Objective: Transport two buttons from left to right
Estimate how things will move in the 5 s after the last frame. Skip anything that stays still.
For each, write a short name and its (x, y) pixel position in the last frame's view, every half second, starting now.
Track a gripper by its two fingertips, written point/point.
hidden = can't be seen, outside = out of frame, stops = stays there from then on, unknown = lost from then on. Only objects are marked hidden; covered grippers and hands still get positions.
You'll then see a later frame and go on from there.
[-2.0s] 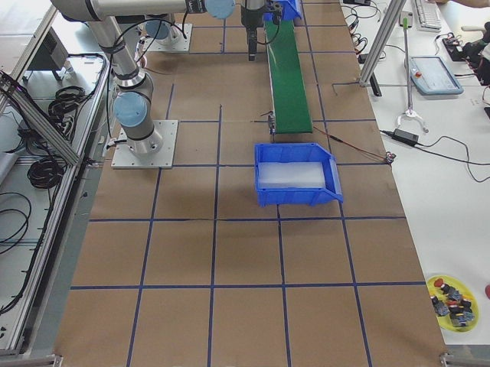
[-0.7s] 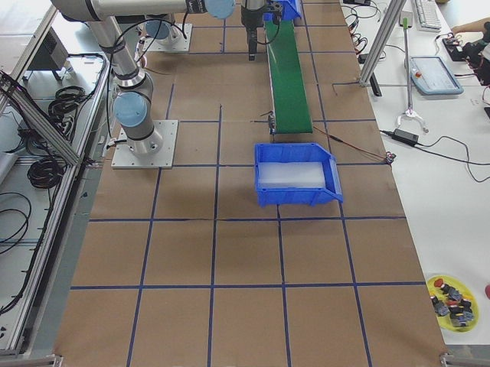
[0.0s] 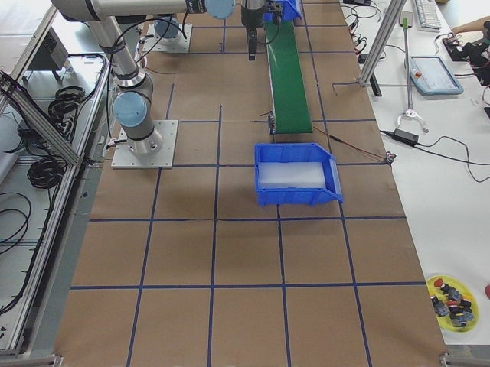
robot's left gripper: outside outside outside outside outside/(261, 5) (261, 4)/(261, 12) (260, 6)/(261, 13) (261, 8)/(261, 11) outside outside outside

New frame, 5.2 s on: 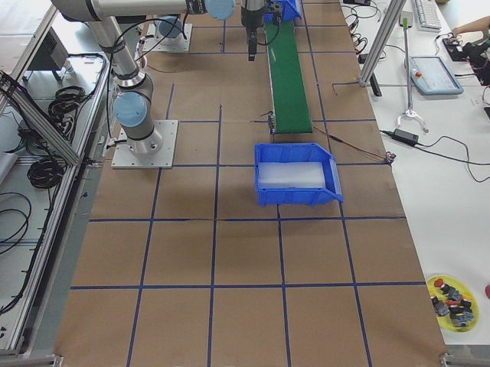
yellow-capped push button: hidden hidden (286, 19) (285, 23) (285, 27) (285, 29) (285, 30) (285, 32) (285, 34) (286, 36) (286, 39)
robot's left gripper: outside (287, 4)/(288, 7) (288, 20)/(289, 23) (285, 25)/(286, 28) (286, 22)/(287, 27) (288, 5)/(291, 14) outside outside outside outside outside

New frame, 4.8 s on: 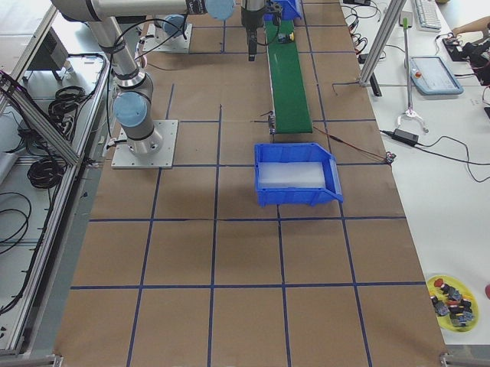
yellow-capped push button: (286, 37) (286, 40) (286, 42) (287, 45) (287, 48) (288, 51) (288, 54) (288, 57) (289, 59) (289, 62) (290, 65)
robot's left gripper: outside outside/(282, 4) (279, 2)/(280, 10) (279, 4)/(279, 11) (278, 6)/(279, 11) (278, 7)/(278, 10) (279, 0)/(280, 4) outside outside outside (294, 5)/(295, 9)

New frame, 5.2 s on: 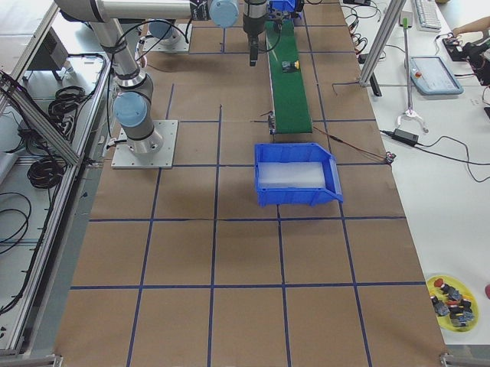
yellow-capped push button: (290, 66) (291, 69) (291, 72) (292, 75) (292, 78) (293, 81) (294, 85) (294, 88) (295, 92) (296, 95) (297, 97)
robot's left gripper: (294, 13)/(295, 17) (292, 22)/(292, 26) (288, 24)/(288, 27) (288, 23)/(288, 27) (296, 9)/(296, 18) outside outside outside outside outside outside
robot's right gripper: (251, 51)/(252, 66) (259, 50)/(261, 65) (268, 59)/(270, 73) (270, 63)/(272, 77) (277, 68)/(279, 83) (294, 73)/(297, 88) (293, 76)/(296, 91) (293, 78)/(295, 93) (293, 81)/(295, 97) (292, 87)/(294, 102) (292, 94)/(294, 105)

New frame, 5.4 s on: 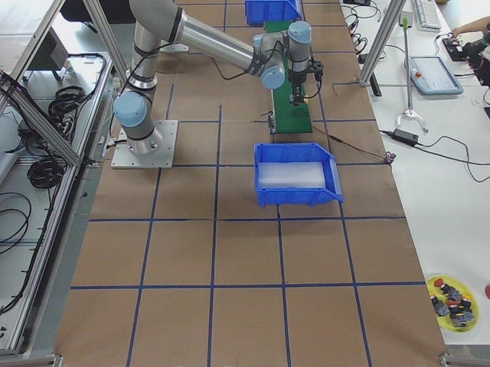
yellow-capped push button: (298, 99) (298, 119) (298, 140) (294, 154) (287, 163) (281, 172) (276, 177) stops
robot's right gripper: (295, 100)/(296, 106) (303, 102)/(304, 109) (299, 133)/(301, 142) (286, 159)/(288, 167) (279, 170)/(280, 178) (276, 175)/(277, 184) (273, 175)/(274, 185) (277, 166)/(280, 185) (295, 143)/(298, 162) (298, 99)/(300, 118) (287, 66)/(288, 82)

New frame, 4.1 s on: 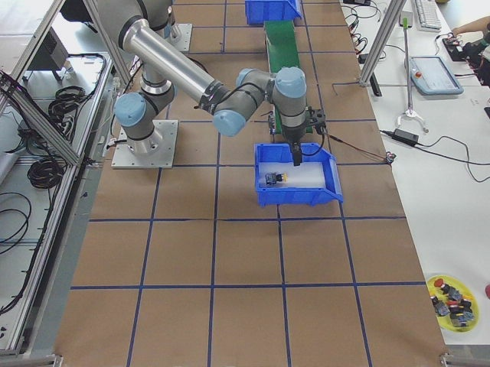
red-capped push button: hidden hidden hidden (292, 80) (292, 83) (293, 87) (293, 90) (294, 93) (294, 96) (295, 100) (297, 102)
robot's right gripper: (296, 139)/(300, 158) (297, 95)/(299, 113) (286, 64)/(287, 80) (283, 62)/(283, 78) (282, 63)/(283, 78) (283, 65)/(283, 81) (284, 69)/(285, 83) (289, 78)/(290, 92) (294, 86)/(295, 101) (295, 92)/(296, 107) (293, 97)/(295, 110)

